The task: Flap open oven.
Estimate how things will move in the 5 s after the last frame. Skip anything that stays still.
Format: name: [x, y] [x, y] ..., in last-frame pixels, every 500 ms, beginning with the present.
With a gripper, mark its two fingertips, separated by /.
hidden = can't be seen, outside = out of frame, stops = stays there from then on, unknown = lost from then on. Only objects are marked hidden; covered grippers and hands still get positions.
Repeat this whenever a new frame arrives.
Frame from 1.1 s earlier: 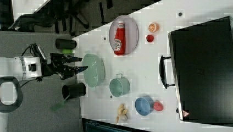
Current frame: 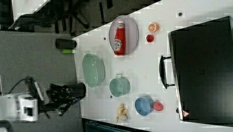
blue oven door with black handle: [170, 72] [170, 72] [170, 72] [170, 72] [170, 72] [170, 72] [170, 72] [168, 71] [165, 71] stops
black robot gripper: [81, 99]/[82, 93] [103, 92]/[103, 87] [125, 84]/[123, 81] [146, 78]/[142, 76] [159, 78]/[154, 78] [170, 78]/[164, 79] [170, 76]/[165, 76] [165, 74]/[162, 74] [159, 73]/[156, 73] [156, 73]/[154, 73] [158, 75]/[156, 75]

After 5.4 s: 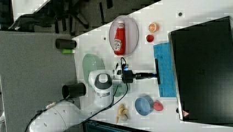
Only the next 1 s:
black robot gripper: [159, 76]/[157, 76] [133, 70]/[132, 68] [118, 67]/[116, 64]

